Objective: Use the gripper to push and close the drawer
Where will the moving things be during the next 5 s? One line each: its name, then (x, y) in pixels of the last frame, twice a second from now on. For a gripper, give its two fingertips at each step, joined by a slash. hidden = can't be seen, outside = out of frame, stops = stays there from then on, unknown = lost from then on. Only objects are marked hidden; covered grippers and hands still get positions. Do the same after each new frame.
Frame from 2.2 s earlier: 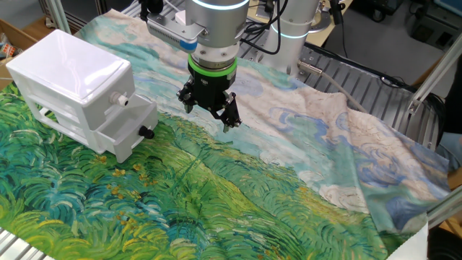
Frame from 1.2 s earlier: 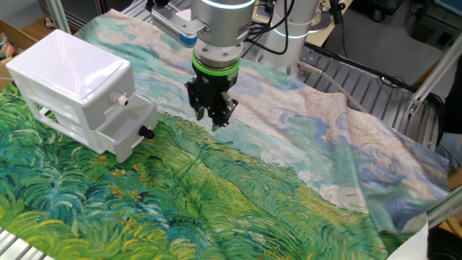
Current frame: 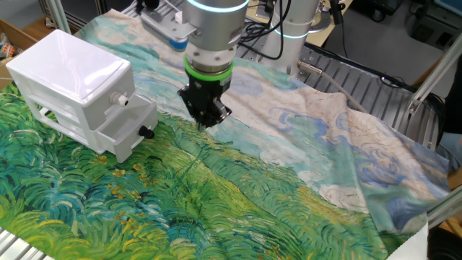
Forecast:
gripper: (202, 129)/(202, 129) (191, 141)/(191, 141) (179, 148)/(179, 148) (162, 151)/(162, 151) (149, 153)/(149, 153) (142, 157)/(142, 157) stops

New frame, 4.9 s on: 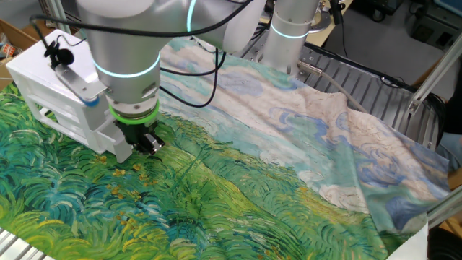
gripper: (143, 154)/(143, 154) (142, 155)/(142, 155) (142, 156)/(142, 156) (143, 154)/(143, 154) (142, 158)/(142, 158) (142, 158)/(142, 158) (141, 159)/(141, 159) (140, 159)/(140, 159) (134, 155)/(134, 155) (129, 153)/(129, 153) (131, 151)/(131, 151)

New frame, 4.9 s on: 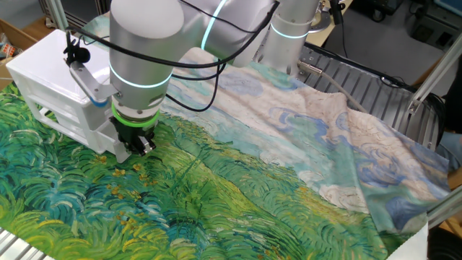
gripper: (131, 151)/(131, 151) (129, 149)/(129, 149) (128, 148)/(128, 148) (121, 145)/(121, 145) (118, 145)/(118, 145) (118, 146)/(118, 146) (118, 149)/(118, 149) (119, 153)/(119, 153) (124, 155)/(124, 155) (128, 154)/(128, 154) (128, 153)/(128, 153)

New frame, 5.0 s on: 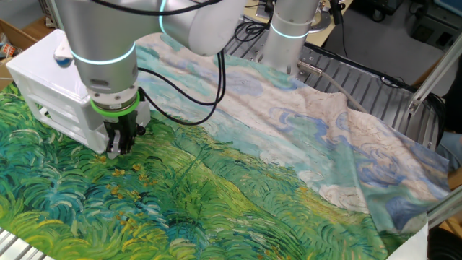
white drawer with black knob: (113, 120) (113, 120) (113, 120) (113, 120) (113, 120) (113, 120) (112, 120) (112, 119) (108, 118) (103, 118) (103, 118)
gripper: (128, 153)/(128, 153) (127, 153)/(127, 153) (118, 151)/(118, 151) (117, 151)/(117, 151) (118, 146)/(118, 146) (125, 140)/(125, 140) (127, 138)/(127, 138) (124, 138)/(124, 138) (118, 135)/(118, 135) stops

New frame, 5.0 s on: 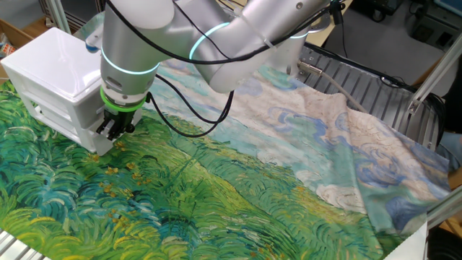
white drawer with black knob: (103, 118) (102, 118) (102, 118) (102, 118) (102, 117) (101, 117) (98, 116) (95, 115) stops
gripper: (115, 136)/(115, 136) (113, 139)/(113, 139) (114, 145)/(114, 145) (113, 145)/(113, 145) (110, 145)/(110, 145) (106, 145)/(106, 145) (105, 143)/(105, 143) (102, 143)/(102, 143) stops

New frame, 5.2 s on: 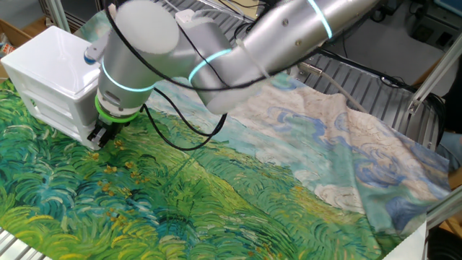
gripper: (103, 141)/(103, 141) (114, 140)/(114, 140) (122, 134)/(122, 134) (132, 126)/(132, 126) (132, 126)/(132, 126) (129, 127)/(129, 127) (128, 128)/(128, 128) (127, 128)/(127, 128) stops

